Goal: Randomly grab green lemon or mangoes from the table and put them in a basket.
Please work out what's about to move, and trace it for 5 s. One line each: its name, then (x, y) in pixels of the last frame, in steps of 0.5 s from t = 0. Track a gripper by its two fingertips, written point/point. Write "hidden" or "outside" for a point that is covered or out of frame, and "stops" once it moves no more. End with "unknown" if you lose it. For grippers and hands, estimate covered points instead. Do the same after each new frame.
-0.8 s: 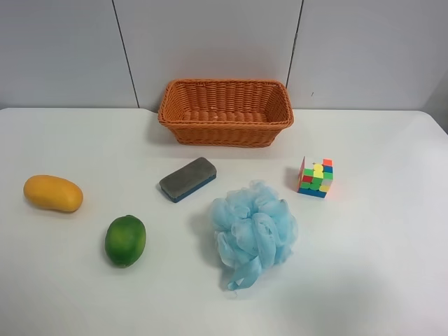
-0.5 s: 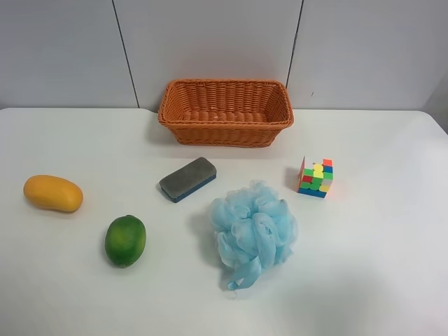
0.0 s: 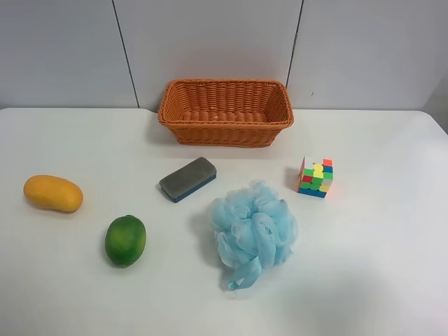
green lemon: (125, 241) (125, 241) (125, 241) (125, 241) (125, 241) (125, 241) (124, 242) (123, 243) (123, 242) (139, 179) (169, 96)
black robot gripper: outside outside outside (0, 167)/(64, 165) (64, 198)/(131, 193) (87, 234)/(152, 226) (95, 245)/(151, 239) (103, 250)/(148, 246) (105, 250)/(147, 246) (120, 187)/(164, 184) (151, 102)/(193, 101)

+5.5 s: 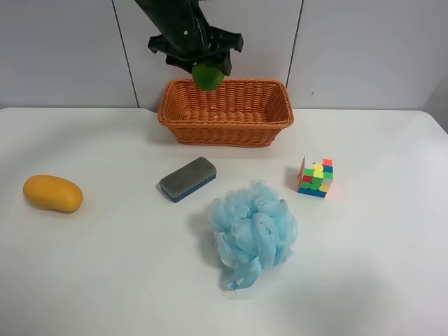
green lemon: (208, 74) (212, 97) (215, 109) (224, 112) (236, 114) (241, 115) stops
black robot gripper: (194, 74)/(228, 76) (198, 95)/(229, 97) (195, 100)/(234, 102) (169, 81)/(217, 86) (136, 57)/(193, 64) (72, 58)/(139, 70) outside outside outside outside outside

